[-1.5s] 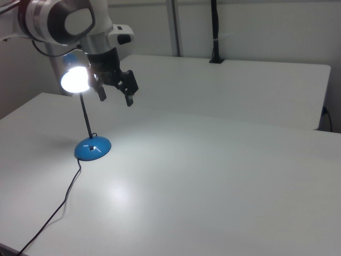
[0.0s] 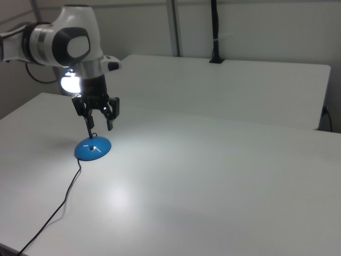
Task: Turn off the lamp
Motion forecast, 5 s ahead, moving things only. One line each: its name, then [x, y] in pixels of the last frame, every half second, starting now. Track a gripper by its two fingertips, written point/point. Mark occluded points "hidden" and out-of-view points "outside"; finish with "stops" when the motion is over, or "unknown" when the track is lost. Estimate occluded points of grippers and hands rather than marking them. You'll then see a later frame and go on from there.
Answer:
gripper: [112, 128]/[93, 127] [100, 138]/[99, 138] [95, 142]/[95, 142] [90, 147]/[90, 147] [93, 146]/[93, 146] [93, 147]/[92, 147] [93, 147]/[93, 147] [98, 158]/[98, 158] [97, 168]/[97, 168] [103, 149]/[91, 146] [124, 107]/[100, 102]

